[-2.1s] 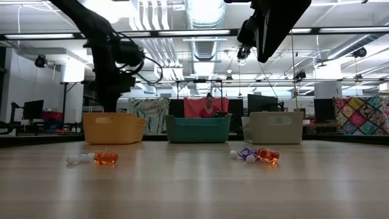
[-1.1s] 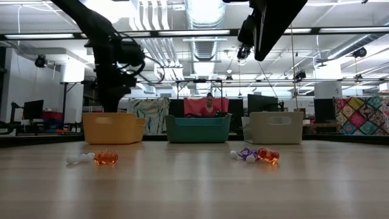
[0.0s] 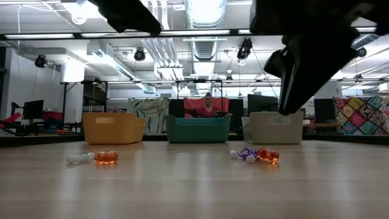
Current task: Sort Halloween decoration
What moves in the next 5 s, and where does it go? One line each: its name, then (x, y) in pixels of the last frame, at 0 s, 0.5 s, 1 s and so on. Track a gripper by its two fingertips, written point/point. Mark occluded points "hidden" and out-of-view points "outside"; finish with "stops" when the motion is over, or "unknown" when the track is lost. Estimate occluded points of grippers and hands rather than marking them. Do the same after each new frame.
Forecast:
orange translucent pumpkin: (268, 156) (268, 156) (268, 156) (268, 156) (266, 156) (259, 155) (258, 151) (250, 129) (233, 87) (255, 90) hidden
white plastic bone: (234, 155) (234, 155) (234, 155) (234, 155) (233, 155) (233, 154) (225, 154) (224, 154) (224, 154) (223, 154) (221, 154)
white plastic bone: (251, 158) (251, 158) (251, 158) (251, 158) (250, 159) (238, 158) (235, 158) stops
purple plastic spider: (249, 155) (249, 155) (249, 155) (249, 155) (247, 155) (243, 154) (241, 154) (244, 155) stops
purple plastic spider: (247, 153) (247, 153) (247, 153) (247, 153) (246, 153) (242, 152) stops
robot's right gripper: (289, 110)/(285, 111) (273, 121)/(269, 121) (270, 119)/(263, 121) (275, 161)/(268, 156) (271, 174)/(266, 167) (271, 173)/(268, 169) (270, 159)/(268, 157) (264, 140)/(263, 140) (236, 89)/(238, 90) (254, 90)/(257, 91) (270, 115)/(274, 115)

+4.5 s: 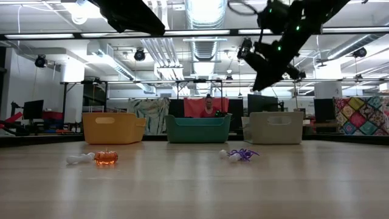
white plastic bone: (86, 157) (86, 157) (86, 157) (86, 157) (86, 157) (86, 157) (86, 157) (85, 157) (82, 154) (80, 142) (105, 104)
robot's left gripper: (163, 32)/(163, 30) (162, 33)/(162, 31) (142, 56)/(141, 54) (92, 80)/(89, 76) (61, 125)/(62, 122) (92, 136)/(95, 134) (94, 149)/(99, 148) (90, 160)/(94, 161) (91, 160)/(91, 160) (91, 138)/(91, 138) (107, 89)/(107, 89)
robot's right gripper: (254, 90)/(257, 91) (270, 115)/(274, 115) (262, 104)/(269, 106) (256, 74)/(261, 79) (253, 68)/(257, 75) stops

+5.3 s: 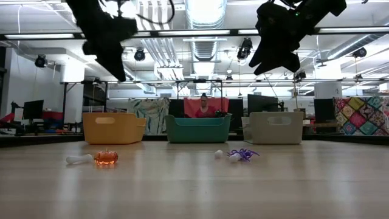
white plastic bone: (120, 82) (120, 105) hidden hidden hidden hidden hidden hidden hidden hidden hidden
white plastic bone: (219, 155) (219, 155) (219, 155) (219, 155) (219, 155) (219, 155) (219, 155) (219, 154) (215, 154) (210, 153) (210, 153)
purple plastic spider: (245, 155) (245, 155) (245, 155) (245, 155) (245, 155) (245, 155) (245, 155) (240, 154) (237, 153) (243, 144) (241, 130)
purple plastic spider: (240, 154) (240, 154) (240, 154) (240, 154) (240, 154) (240, 154) (240, 154) (235, 153) (230, 153) stops
robot's left gripper: (123, 80)/(123, 80) (121, 104)/(121, 104) (123, 118)/(123, 118) (123, 112)/(126, 114) (139, 67)/(143, 66) (144, 30)/(147, 26) (144, 22)/(146, 16) (148, 26)/(150, 20) stops
robot's right gripper: (251, 67)/(254, 74) (250, 68)/(254, 74) (250, 68)/(255, 73) (250, 66)/(255, 72) (239, 52)/(243, 62) (258, 90)/(255, 97) (245, 130)/(242, 134) (243, 151)/(241, 152) (240, 151)/(240, 151) (255, 143)/(255, 143) (247, 116)/(247, 116)

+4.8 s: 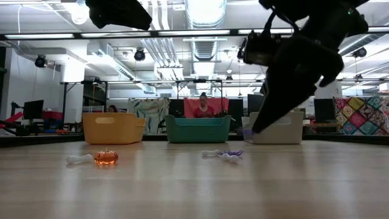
purple plastic spider: (247, 132) (232, 126) (217, 120) (201, 114) hidden hidden hidden hidden hidden hidden hidden
robot's left gripper: (148, 27)/(150, 22) (147, 19)/(149, 15) (146, 17)/(148, 13) (144, 20)/(145, 17) (143, 21)/(145, 19) (135, 34)/(135, 32) (110, 62)/(107, 58) (70, 113)/(59, 115) (86, 106)/(78, 104) (95, 139)/(89, 142) (82, 163)/(77, 167)
robot's right gripper: (256, 131)/(256, 131) (228, 93)/(228, 93) (200, 84)/(200, 84) (204, 112)/(204, 112) (201, 115)/(202, 115) (194, 88)/(194, 88) (204, 52)/(204, 53) (237, 44)/(237, 45) (260, 57)/(260, 57) (265, 60)/(265, 60) (268, 64)/(268, 64)

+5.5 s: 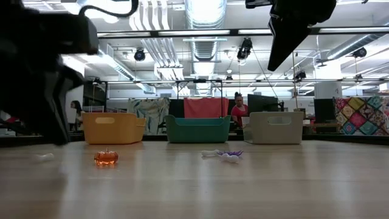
robot's left gripper: (66, 146)/(66, 146) (38, 125)/(36, 125) (53, 127)/(26, 137) (63, 146)/(42, 156) (67, 151)/(48, 161) (69, 140)/(57, 146) (88, 125)/(79, 129) (86, 125)/(78, 130) stops
robot's right gripper: (272, 70)/(272, 70) (272, 70)/(272, 70) (272, 70)/(272, 70) (273, 70)/(273, 70) (273, 70)/(273, 70) (369, 59)/(366, 60) outside outside outside outside outside

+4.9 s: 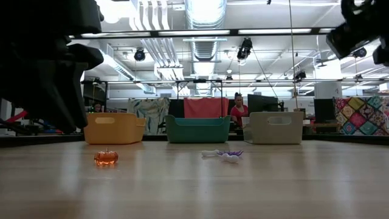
purple plastic spider: hidden (306, 153) (269, 151) (232, 150) (224, 150) stops
robot's left gripper: (83, 126)/(75, 131) (85, 129)/(77, 134) (89, 138)/(81, 143) (85, 138)/(77, 143) (87, 137)/(79, 142) (90, 136)/(82, 141) (90, 138)/(82, 143) (90, 139)/(82, 145) (86, 141)/(78, 146) (81, 143)/(73, 148) (80, 144)/(72, 149)
robot's right gripper: outside outside outside outside outside (344, 85)/(344, 85) (348, 101)/(348, 101) (331, 93)/(331, 93) (274, 61)/(274, 61) (232, 99)/(232, 99) (227, 116)/(228, 116)

